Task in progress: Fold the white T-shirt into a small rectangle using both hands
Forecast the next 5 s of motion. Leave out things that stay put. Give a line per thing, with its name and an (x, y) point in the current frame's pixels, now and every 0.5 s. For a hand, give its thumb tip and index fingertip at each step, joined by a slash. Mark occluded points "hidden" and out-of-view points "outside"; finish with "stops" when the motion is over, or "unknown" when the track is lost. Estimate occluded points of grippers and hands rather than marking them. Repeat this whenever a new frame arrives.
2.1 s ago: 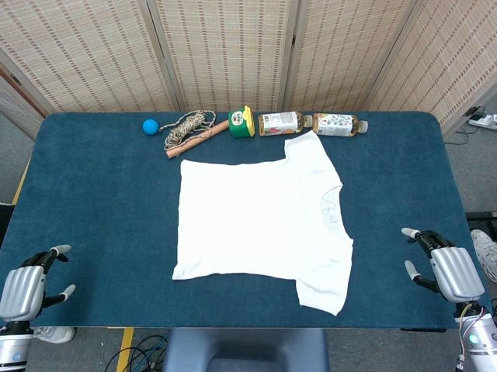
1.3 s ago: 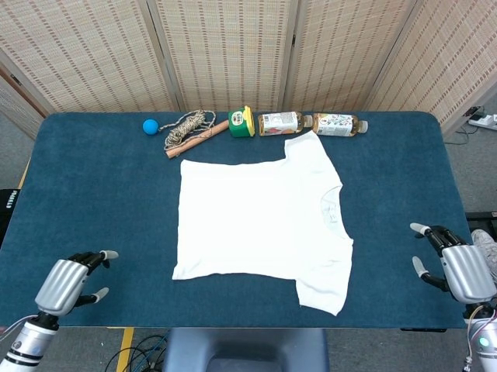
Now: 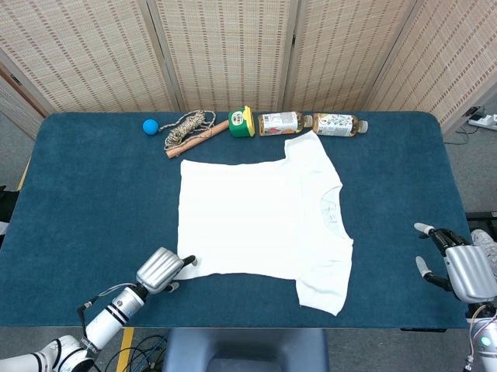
white T-shirt: (268, 222) (268, 222) (268, 222) (268, 222) (268, 222) (268, 222) (268, 222) (268, 222) (268, 222) (265, 221) (251, 224)
left robot hand: (178, 284)/(195, 263) (182, 277)/(197, 257) (187, 272)/(197, 261) (190, 267)/(196, 262) (190, 265)/(194, 263) (189, 266)/(193, 263) (189, 265)/(193, 262) (187, 264)/(191, 261) (187, 267)/(191, 263) (177, 263)/(181, 259) (147, 263)/(151, 259)
right robot hand: (417, 257)/(415, 225) (420, 258)/(419, 226) (422, 259)/(420, 226) (411, 261)/(408, 231) (387, 271)/(380, 245) (358, 285)/(349, 264) (349, 286)/(340, 267) (343, 278)/(337, 267) (345, 279)/(340, 271) (340, 278)/(337, 271) (327, 285)/(324, 278)

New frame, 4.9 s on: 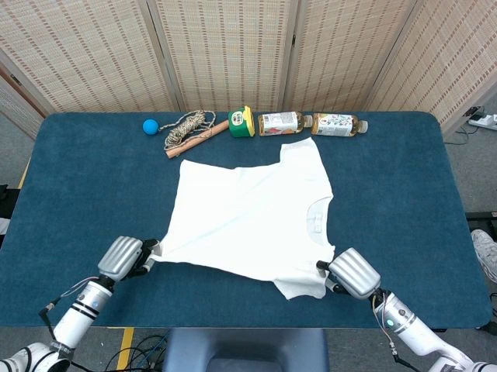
white T-shirt: (256, 219) (234, 243) (237, 265) (240, 260) (241, 251) (242, 248) (240, 247) (238, 245) stops
left robot hand: (154, 258)/(158, 253) (121, 284)/(125, 279) (119, 305)/(123, 301) (132, 289)/(137, 285) (155, 257)/(159, 254) (163, 238)/(167, 234) (161, 231)/(167, 227) (156, 228)/(162, 223) (147, 231)/(154, 208) (141, 232)/(144, 190) (137, 226)/(137, 183)
right robot hand: (325, 281)/(322, 274) (335, 302)/(331, 295) (357, 320)/(354, 314) (356, 308)/(353, 303) (347, 279)/(345, 275) (338, 262)/(336, 257) (332, 255)/(329, 250) (328, 252)/(325, 246) (321, 250)/(316, 240) (317, 246)/(311, 235) (312, 238)/(307, 228)

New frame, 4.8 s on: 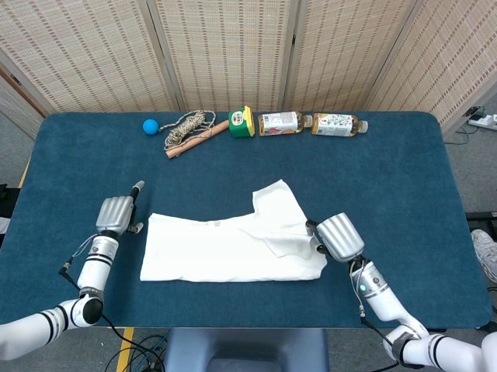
left robot hand: (142, 225)/(143, 182) (130, 227)/(128, 184) (122, 230)/(119, 186) (119, 231)/(116, 187) (116, 232)/(113, 188) (116, 232)/(111, 188) (113, 231)/(109, 188) (115, 231)/(110, 187) (114, 232)/(108, 189) (112, 234)/(106, 191) (109, 234)/(102, 191)
right robot hand: (315, 243)/(310, 233) (308, 231)/(304, 221) (308, 220)/(304, 212) (308, 215)/(304, 208) (307, 210)/(304, 203) (310, 208)/(308, 201) (308, 212)/(300, 166) (316, 227)/(297, 186) (309, 232)/(297, 207) (303, 233)/(296, 223) (297, 212)/(291, 202)

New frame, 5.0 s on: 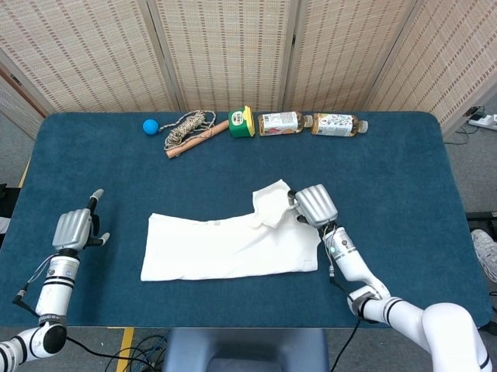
left robot hand: (109, 234)/(102, 191) (107, 236)/(101, 193) (105, 238)/(99, 194) (104, 239)/(98, 196) (105, 238)/(99, 195) (114, 243)/(122, 207) (128, 243)/(137, 211) (143, 236)/(150, 209) (150, 232)/(156, 212) (153, 227)/(159, 215) (155, 224)/(162, 214)
right robot hand: (297, 212)/(291, 202) (293, 199)/(288, 189) (288, 192)/(284, 182) (289, 191)/(285, 181) (288, 185)/(281, 153) (300, 187)/(291, 151) (336, 206)/(327, 174) (353, 217)/(345, 186) (358, 219)/(350, 188) (361, 219)/(355, 188) (363, 219)/(358, 188)

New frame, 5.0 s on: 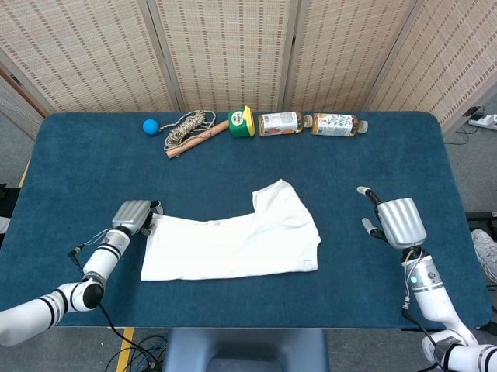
left robot hand: (155, 224)/(162, 214) (159, 224)/(163, 219) (156, 222)/(160, 216) (148, 219)/(153, 212) (147, 223)/(149, 185) (129, 225)/(130, 184) (120, 235)/(119, 193) (111, 243)/(109, 200) (107, 245)/(105, 201) stops
right robot hand: (363, 219)/(358, 188) (366, 220)/(360, 189) (368, 219)/(363, 188) (370, 219)/(367, 187) (362, 215)/(357, 184) (330, 205)/(322, 175) (305, 200)/(299, 174) (289, 199)/(283, 175) (283, 198)/(277, 180) (284, 197)/(280, 186) (281, 197)/(278, 187)

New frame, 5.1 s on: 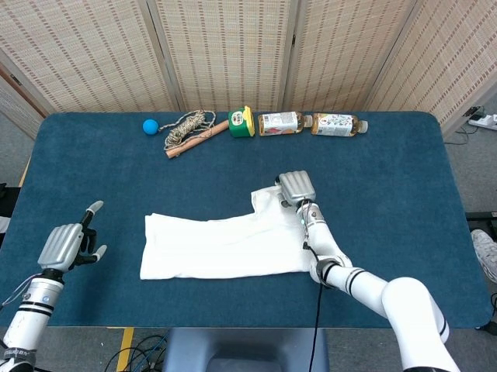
left robot hand: (106, 246)/(102, 202) (108, 248)/(105, 204) (109, 249)/(107, 205) (107, 248)/(107, 204) (112, 249)/(123, 208) (130, 248)/(148, 228) (142, 246)/(159, 233) (149, 246)/(165, 237) (154, 245)/(169, 236) (153, 245)/(160, 241) (157, 247)/(163, 243)
right robot hand: (280, 197)/(277, 187) (292, 215)/(287, 206) (300, 231)/(292, 219) (307, 246)/(286, 213) (321, 232)/(301, 195) (346, 234)/(330, 194) (351, 238)/(335, 197) (353, 239)/(338, 198) (356, 239)/(343, 197) stops

